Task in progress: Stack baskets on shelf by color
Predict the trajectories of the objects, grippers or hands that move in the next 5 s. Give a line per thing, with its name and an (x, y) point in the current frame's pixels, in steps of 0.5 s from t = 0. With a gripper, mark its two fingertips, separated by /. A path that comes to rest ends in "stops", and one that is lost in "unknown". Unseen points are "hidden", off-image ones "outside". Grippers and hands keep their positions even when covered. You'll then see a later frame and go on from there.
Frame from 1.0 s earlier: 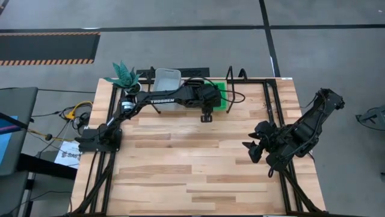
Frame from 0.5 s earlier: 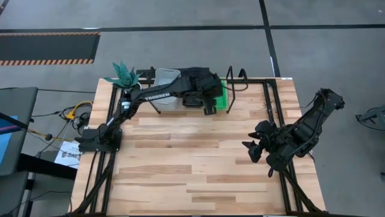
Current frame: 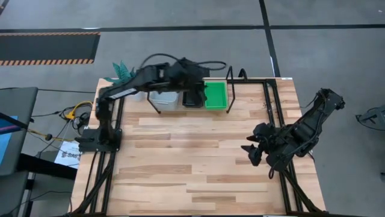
robot's left gripper: (204, 79)/(208, 87) (181, 88)/(184, 97) (159, 90)/(160, 99) (151, 110)/(152, 116) (150, 117)/(150, 122) stops
robot's right gripper: (241, 146)/(247, 137) (246, 116)/(249, 105) (266, 105)/(266, 96) (258, 115)/(258, 108) (245, 127)/(245, 120) (244, 134)/(243, 124) stops

